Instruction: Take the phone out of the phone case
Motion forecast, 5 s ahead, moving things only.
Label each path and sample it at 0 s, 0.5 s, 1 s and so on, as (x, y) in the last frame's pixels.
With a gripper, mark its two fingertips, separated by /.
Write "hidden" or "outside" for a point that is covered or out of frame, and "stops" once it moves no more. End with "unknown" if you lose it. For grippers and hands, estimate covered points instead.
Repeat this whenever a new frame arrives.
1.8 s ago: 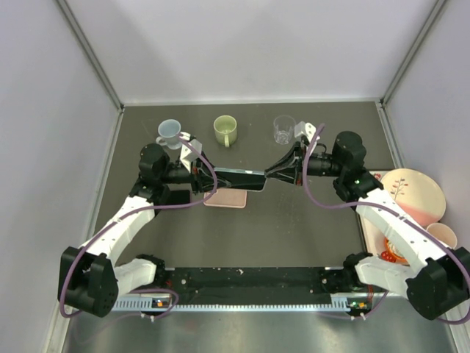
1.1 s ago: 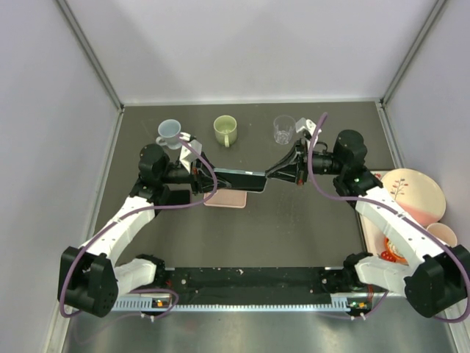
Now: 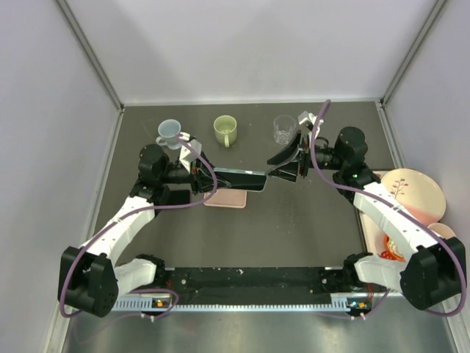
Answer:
robot's right gripper: (267, 171)/(268, 161) (268, 171)/(268, 165) (270, 184)/(270, 172) (265, 189)/(264, 176) (263, 190)/(262, 182) stops

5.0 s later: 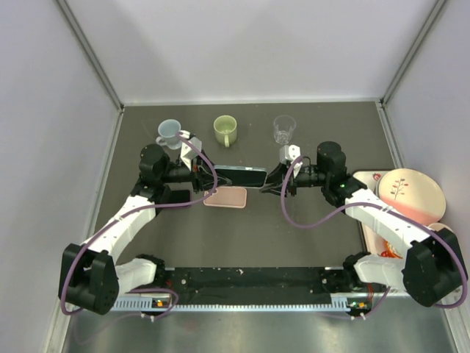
robot's right gripper: (259, 189)/(259, 183) (259, 187)/(259, 184) (260, 190)/(260, 187) (260, 189)/(261, 186) (261, 188)/(261, 186) (262, 189)/(262, 186) (262, 187)/(263, 184) (265, 175)/(266, 173) (266, 175)/(269, 166) (266, 172)/(275, 156) (268, 165)/(280, 149)

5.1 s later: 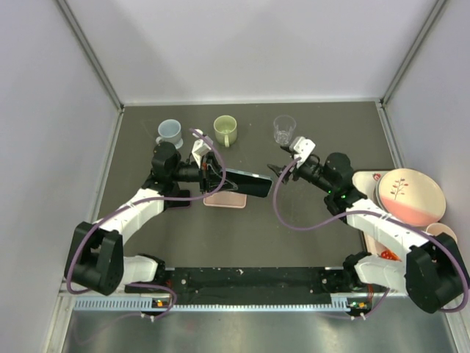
robot's right gripper: (269, 163)/(280, 147) (273, 161)/(282, 148) (275, 170)/(277, 158) (274, 183)/(274, 174) (271, 185)/(270, 180) (271, 183)/(270, 181) stops

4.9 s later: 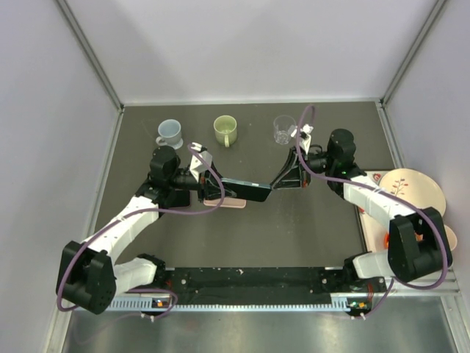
robot's left gripper: (238, 192)/(237, 195) (239, 206)/(238, 210) (240, 192)/(240, 195) (240, 189)/(240, 192) (239, 184)/(239, 187) (239, 182)/(239, 185) (239, 182)/(239, 185) (239, 185)/(239, 188) (238, 190)/(237, 193) (238, 193)/(238, 196) (239, 199)/(238, 202)
robot's right gripper: (271, 185)/(271, 185) (269, 174)/(269, 174) (275, 182)/(273, 170) (275, 183)/(274, 171) (276, 183)/(274, 169) (273, 185)/(273, 173) (272, 179)/(272, 176) (271, 181)/(271, 181) (271, 185)/(271, 185) (271, 188)/(271, 188) (269, 186)/(267, 182)

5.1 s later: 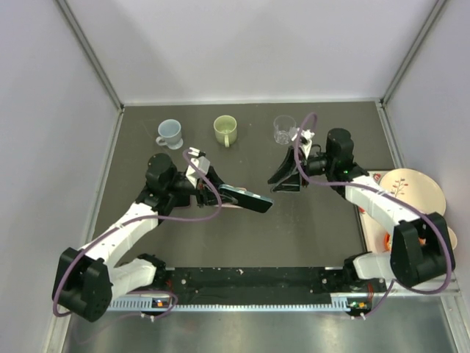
black phone in clear case: (245, 198) (245, 191) (245, 188) (244, 189) (244, 193) (244, 197) (244, 193) (244, 189) (244, 189) (244, 194) (245, 201)
robot's left gripper: (239, 197)/(238, 200) (239, 189)/(238, 192) (239, 187)/(239, 190) (239, 189)/(239, 192) (238, 193)/(237, 197) (238, 196)/(237, 199) (239, 197)/(238, 201) (239, 187)/(239, 190) (239, 187)/(239, 190) (239, 191)/(239, 194) (239, 196)/(238, 199)
robot's right gripper: (270, 189)/(268, 182) (275, 194)/(273, 184) (272, 192)/(271, 184) (271, 189)/(271, 189) (271, 193)/(271, 193) (272, 197)/(272, 197) (271, 197)/(268, 188) (274, 202)/(271, 187) (271, 191)/(270, 181) (271, 193)/(271, 193) (272, 199)/(272, 199)

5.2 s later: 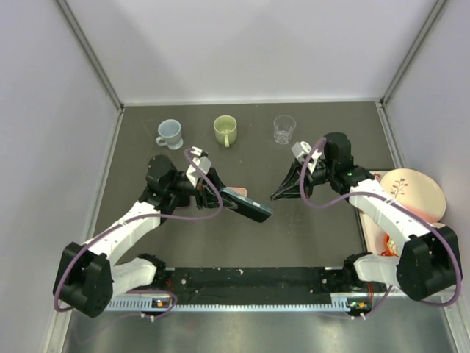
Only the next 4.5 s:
black phone in clear case: (245, 204) (246, 199) (246, 189) (246, 190) (245, 192) (245, 199) (245, 197) stops
robot's left gripper: (239, 202)/(238, 205) (240, 194)/(240, 197) (241, 188)/(241, 190) (241, 188)/(241, 191) (241, 191)/(241, 194) (240, 197)/(239, 200) (241, 196)/(240, 199) (243, 193)/(243, 196) stops
robot's right gripper: (271, 197)/(271, 197) (273, 198)/(271, 188) (273, 199)/(272, 189) (271, 195)/(270, 187) (270, 194)/(270, 193) (271, 202)/(271, 202) (270, 202)/(270, 201) (271, 200)/(270, 192) (270, 201)/(269, 198) (270, 201)/(270, 200)

